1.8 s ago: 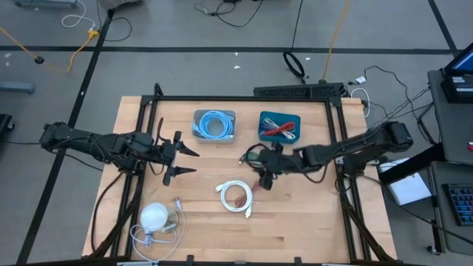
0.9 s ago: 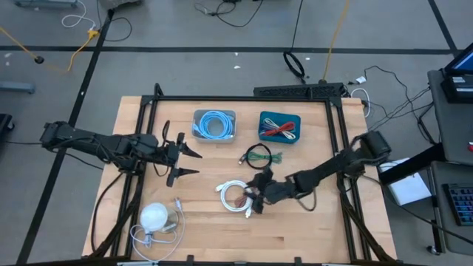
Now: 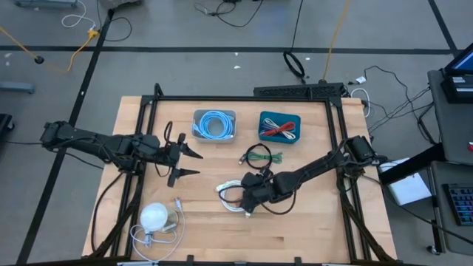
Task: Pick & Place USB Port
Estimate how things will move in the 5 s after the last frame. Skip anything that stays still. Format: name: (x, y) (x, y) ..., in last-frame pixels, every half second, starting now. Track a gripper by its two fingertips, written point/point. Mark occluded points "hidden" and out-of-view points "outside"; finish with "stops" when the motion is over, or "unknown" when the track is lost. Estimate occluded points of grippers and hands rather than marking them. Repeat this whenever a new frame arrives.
white coiled cable: (236, 197) (236, 197) (236, 196) (236, 197) (236, 200) (232, 177) (228, 145) (219, 129) (215, 125) (208, 129) (209, 129)
robot's left gripper: (203, 158)/(200, 172) (203, 158)/(200, 172) (203, 158)/(200, 172) (203, 157)/(200, 171) (203, 157)/(200, 171) (203, 155)/(201, 169) (201, 144)/(203, 157) (199, 142)/(200, 155) stops
robot's right gripper: (243, 192)/(248, 185) (244, 191)/(250, 183) (246, 192)/(251, 185) (245, 189)/(248, 185) (243, 187)/(243, 187) (237, 179)/(237, 178) (234, 136)/(234, 135) (227, 117)/(227, 116) (222, 109)/(222, 109) (210, 117)/(211, 116) (211, 117)/(212, 116)

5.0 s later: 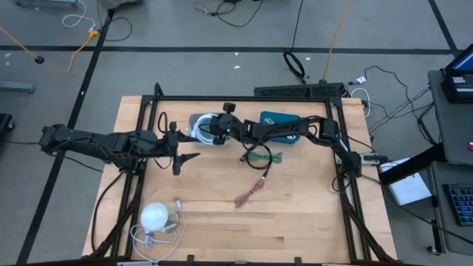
pink wire bundle: (249, 194) (249, 194) (249, 194) (249, 194) (249, 194) (249, 194) (249, 194) (250, 195) (248, 191) (265, 144) (279, 126)
robot's right gripper: (212, 117)/(212, 115) (216, 111)/(216, 111) (218, 116)/(219, 116) (213, 118)/(215, 114) (224, 145)/(228, 137) (243, 193)/(245, 183) (249, 199)/(249, 188) (248, 200)/(248, 189) (245, 193)/(245, 192) (268, 138)/(268, 137) (278, 126)/(278, 125)

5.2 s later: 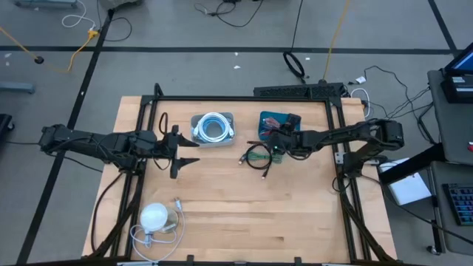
black coiled cable: (258, 158) (258, 158) (258, 158) (258, 158) (258, 159) (256, 164) (244, 154) (230, 148) (215, 161) (216, 148) (215, 132)
robot's left gripper: (199, 146)/(200, 159) (199, 145)/(200, 159) (199, 146)/(199, 159) (199, 146)/(199, 160) (199, 146)/(199, 160) (199, 146)/(199, 159) (199, 146)/(199, 159) (202, 143)/(203, 156) (215, 145)/(214, 157) (215, 141)/(215, 142) (208, 124)/(208, 125)
robot's right gripper: (279, 125)/(279, 125) (275, 125)/(278, 121) (260, 144)/(266, 135) (267, 159)/(275, 151) (261, 157)/(269, 151) (263, 156)/(263, 155) (253, 144)/(253, 144) (235, 137)/(235, 137) (221, 149)/(221, 149) (226, 148)/(229, 146) (230, 171)/(236, 165)

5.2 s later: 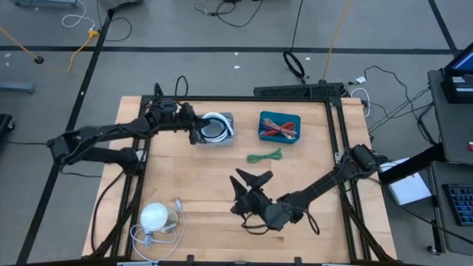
green wire bundle: (265, 157) (265, 157) (265, 157) (265, 157) (265, 157) (265, 157) (265, 157) (265, 157) (267, 151) (272, 142) (276, 134)
robot's left gripper: (210, 123)/(210, 123) (212, 124)/(213, 125) (208, 118)/(208, 118) (208, 121)/(208, 122) (208, 117)/(211, 123) (202, 106)/(206, 114) (201, 136)/(200, 148) (201, 140)/(201, 151) (199, 146)/(199, 157) stops
robot's right gripper: (231, 175)/(237, 168) (231, 174)/(237, 168) (231, 174)/(236, 168) (229, 175)/(234, 168) (232, 171)/(238, 164) (236, 167)/(242, 161) (257, 133)/(264, 129) (263, 148)/(266, 141) (263, 162)/(264, 155) (268, 158)/(268, 157) (275, 128)/(275, 128)

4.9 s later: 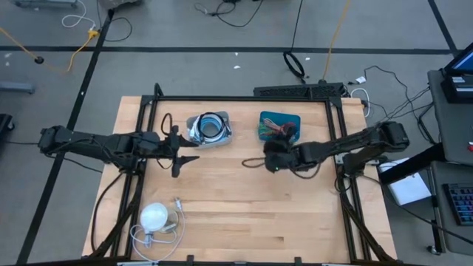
white coiled cable: (209, 128) (209, 128) (209, 128) (209, 128) (206, 129) (204, 129) (207, 123) (209, 122) (210, 121) (211, 121) (211, 117)
black coiled cable: (210, 126) (210, 126) (210, 126) (210, 126) (209, 128) (208, 127) (210, 121) (212, 119) (213, 119) (214, 118) (215, 116)
green wire bundle: (275, 135) (278, 129) stops
gray container: (209, 130) (209, 130) (209, 130) (209, 130) (206, 132) (204, 131) (206, 125) (208, 124) (209, 124) (211, 123) (212, 120)
blue coiled cable: (210, 129) (210, 129) (210, 129) (210, 129) (207, 130) (206, 130) (208, 124) (209, 122) (210, 122) (212, 121) (212, 119)
robot's left gripper: (199, 146)/(199, 157) (198, 147)/(199, 157) (198, 146)/(199, 157) (204, 167)/(204, 168) (208, 161)/(208, 161) (207, 151)/(207, 151) (212, 146)/(212, 146) (214, 141)/(214, 141) (218, 147)/(218, 147) (211, 143)/(211, 143) (208, 137)/(208, 137)
robot's right gripper: (272, 133)/(272, 132) (281, 124)/(281, 124) (270, 121)/(274, 116) (259, 154)/(260, 152) (271, 160)/(271, 160) (265, 163)/(265, 163) (263, 164)/(263, 164) stops

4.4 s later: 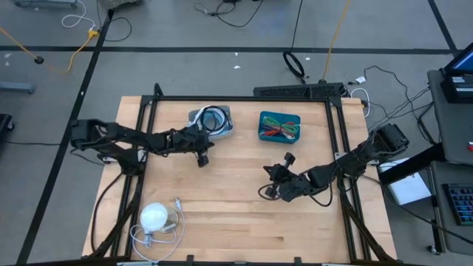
green wire bundle: (280, 126) (280, 126) (280, 126) (280, 126) (280, 126) (280, 126) (280, 126) (282, 120) (283, 115) stops
robot's left gripper: (214, 145)/(214, 145) (208, 139)/(208, 139) (207, 135)/(207, 135) (209, 135)/(209, 135) (214, 146)/(214, 146) (210, 151)/(210, 151) (205, 151)/(205, 151) (205, 151)/(205, 151) (203, 149)/(203, 149) stops
robot's right gripper: (263, 167)/(263, 167) (263, 167)/(263, 167) (263, 167)/(263, 167) (263, 168)/(263, 168) (263, 169)/(263, 169) (277, 161)/(277, 161) (280, 151)/(280, 151) (278, 137)/(278, 137) (275, 132)/(275, 132) (283, 136)/(283, 136) (296, 136)/(296, 136)

